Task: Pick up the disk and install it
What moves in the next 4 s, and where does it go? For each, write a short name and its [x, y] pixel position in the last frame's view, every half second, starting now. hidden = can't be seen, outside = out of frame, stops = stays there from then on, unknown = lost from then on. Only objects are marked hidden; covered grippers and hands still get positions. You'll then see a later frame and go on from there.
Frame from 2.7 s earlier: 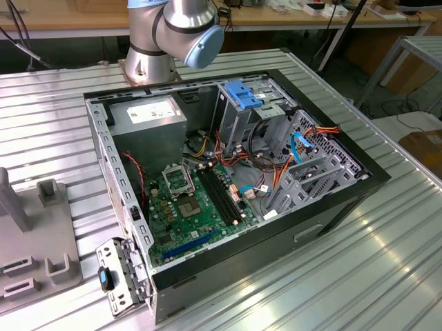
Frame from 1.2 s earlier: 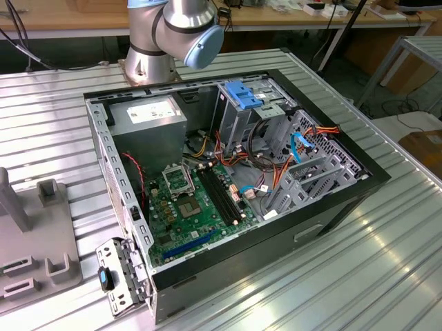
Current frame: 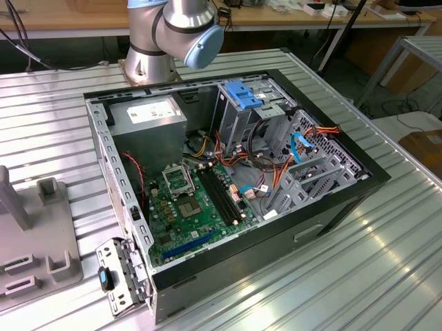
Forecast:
green circuit module: [2, 270] [5, 267] [6, 265] [6, 265] [6, 265] [7, 265] [8, 264] stops

